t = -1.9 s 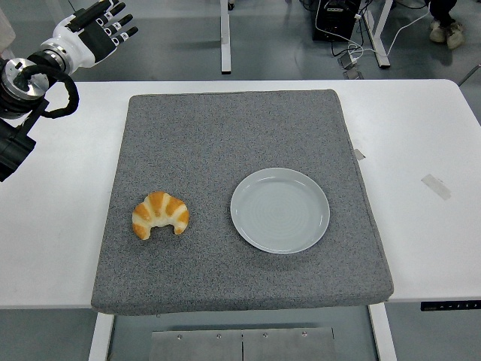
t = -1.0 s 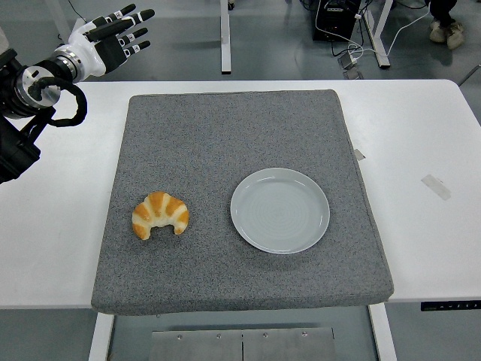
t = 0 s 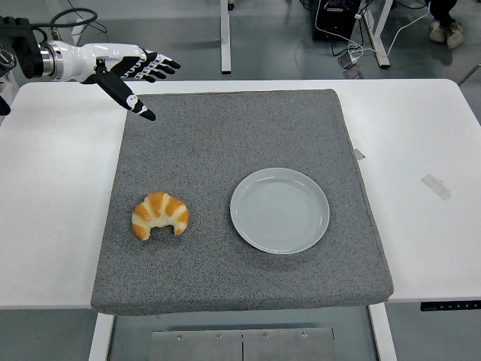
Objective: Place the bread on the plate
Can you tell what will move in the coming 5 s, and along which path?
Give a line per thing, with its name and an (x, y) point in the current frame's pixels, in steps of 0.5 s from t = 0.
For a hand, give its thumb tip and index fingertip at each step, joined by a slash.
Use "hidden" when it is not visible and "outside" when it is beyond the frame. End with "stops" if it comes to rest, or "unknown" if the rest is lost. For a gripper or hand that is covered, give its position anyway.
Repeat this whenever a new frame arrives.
croissant bread: (160, 214) (160, 214) (160, 214) (160, 214) (160, 214) (160, 214) (160, 214) (160, 214) (160, 214) (160, 214) (149, 218)
black and white robot hand: (155, 119)/(180, 67) (177, 134)/(219, 76) (165, 132)/(207, 71) (147, 140)/(191, 76) (127, 167)/(173, 108) (120, 201)/(172, 149) (119, 228)/(171, 182) (130, 234)/(184, 193) (140, 232)/(191, 192) (144, 235)/(194, 195) (149, 228)/(178, 211)

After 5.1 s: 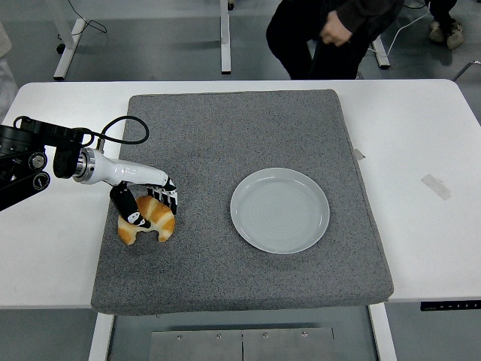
croissant bread: (147, 219) (161, 195) (206, 176) (247, 173) (265, 192) (270, 195) (268, 199) (268, 198) (271, 200) (273, 199) (282, 191)
black and white robot hand: (150, 226)/(174, 214) (165, 201)/(189, 188) (210, 183)/(235, 169) (251, 180)/(276, 167) (269, 199)/(294, 188) (273, 202)/(298, 191) (272, 207)/(295, 196) (272, 205)/(295, 195) (274, 208)/(298, 197) (275, 209)/(300, 195) (277, 208)/(312, 182)

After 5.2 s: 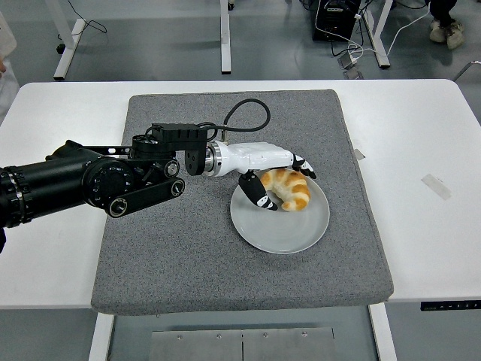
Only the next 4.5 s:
croissant bread: (286, 188) (279, 196) stops
black and white robot hand: (277, 208)/(316, 178) (274, 180)/(313, 133) (233, 118)/(250, 58) (180, 74)/(172, 19) (132, 54)/(107, 15) (130, 64)/(104, 38) (132, 52)/(106, 33) (125, 52)/(98, 36) (113, 59)/(83, 45) (108, 62)/(79, 48)

